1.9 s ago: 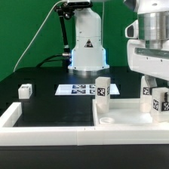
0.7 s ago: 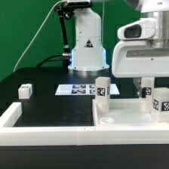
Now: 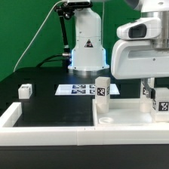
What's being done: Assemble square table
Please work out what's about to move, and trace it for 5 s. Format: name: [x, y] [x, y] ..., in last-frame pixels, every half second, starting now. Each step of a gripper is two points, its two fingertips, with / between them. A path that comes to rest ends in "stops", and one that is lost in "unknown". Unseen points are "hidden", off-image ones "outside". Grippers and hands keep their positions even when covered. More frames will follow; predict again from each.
gripper: [154, 98]/[167, 97] [155, 98]/outside [160, 97]/outside [156, 95]/outside [148, 97]/outside [147, 97]/outside [155, 98]/outside [155, 97]/outside [157, 96]/outside [153, 95]/outside [150, 96]/outside

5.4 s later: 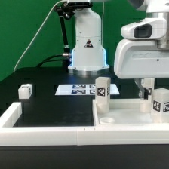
white table leg with markers: [161, 107] [161, 107] [160, 107] [160, 107] [156, 107] stops
white square tabletop: [133, 115] [132, 115] [132, 115] [132, 114] [129, 114] stops
gripper: [148, 98]/outside [148, 100]/outside [156, 99]/[167, 97] [153, 98]/[167, 99] [149, 98]/[164, 100] [131, 75]/[162, 76] [104, 71]/[133, 72] [96, 72]/[125, 73] [67, 74]/[94, 74] [51, 75]/[77, 76] [20, 78]/[44, 80]

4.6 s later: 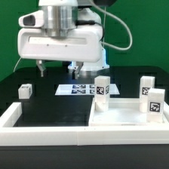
white table leg with markers: [25, 91] [25, 91] [25, 91] [25, 91] [25, 91] [25, 91] [25, 91] [25, 91] [25, 91] [26, 91] [28, 88]
gripper: [47, 77]/[72, 79] [12, 78]/[37, 80] [2, 79]/[26, 81] [9, 83]/[32, 84] [15, 87]/[38, 87] [15, 89]/[37, 88] [16, 87]/[37, 87] [16, 88]/[36, 87] [17, 88]/[37, 87] [19, 90]/[33, 89] [22, 90]/[31, 89]

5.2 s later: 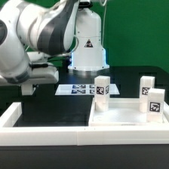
white table leg with markers: [29, 87] [34, 73] [38, 74] [41, 76] [41, 77] [46, 78] [56, 78] [66, 78] [69, 78] [67, 77] [67, 78]
gripper: [23, 88]/[32, 87] [29, 72]/[38, 71] [28, 74]/[38, 74] [35, 76]/[46, 76] [28, 77]/[40, 77] [41, 77]/[52, 77] [47, 78]/[59, 78] [57, 78]/[70, 78] [59, 75]/[73, 76] [62, 75]/[75, 76] [59, 75]/[73, 76]

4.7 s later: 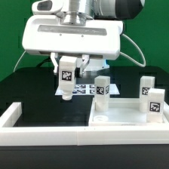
white table leg with markers: [156, 107] [156, 107] [156, 107] [156, 107] [156, 107] [156, 107] [156, 107] [155, 107] [154, 106] [153, 106] [153, 106]
white table leg with markers: [68, 78] [66, 78] [70, 80] [76, 83] [86, 88] [96, 93] [101, 96] [100, 98] [100, 102] [99, 105] [98, 105]
gripper: [60, 75]/[74, 76] [59, 75]/[73, 76] [61, 77]/[75, 77] [71, 83]/[85, 82] [73, 84]/[87, 84] [94, 93]/[108, 92] [95, 94]/[109, 93] [92, 96]/[106, 95] [92, 100]/[106, 100] [92, 103]/[105, 103] [91, 103]/[106, 103]

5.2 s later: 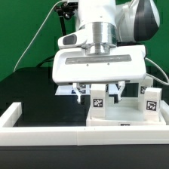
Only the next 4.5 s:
white table leg with markers: [152, 106] [152, 106] [152, 106] [152, 106] [152, 106] [152, 106] [153, 106] [154, 105] [157, 105] [159, 105]
white table leg with markers: [98, 104] [98, 104] [98, 104] [98, 104] [98, 104] [98, 104] [98, 104] [99, 104] [101, 104] [102, 104]
white square tabletop: [126, 112] [126, 112] [126, 112] [126, 112] [126, 112] [126, 112] [126, 112] [127, 113] [129, 113] [131, 113]
gripper: [88, 104]/[110, 103] [83, 101]/[114, 100] [83, 91]/[114, 89] [83, 96]/[114, 91] [82, 96]/[113, 89] [82, 95]/[113, 94] [86, 96]/[111, 94] [91, 95]/[105, 95] [93, 95]/[106, 95] [100, 95]/[110, 96]

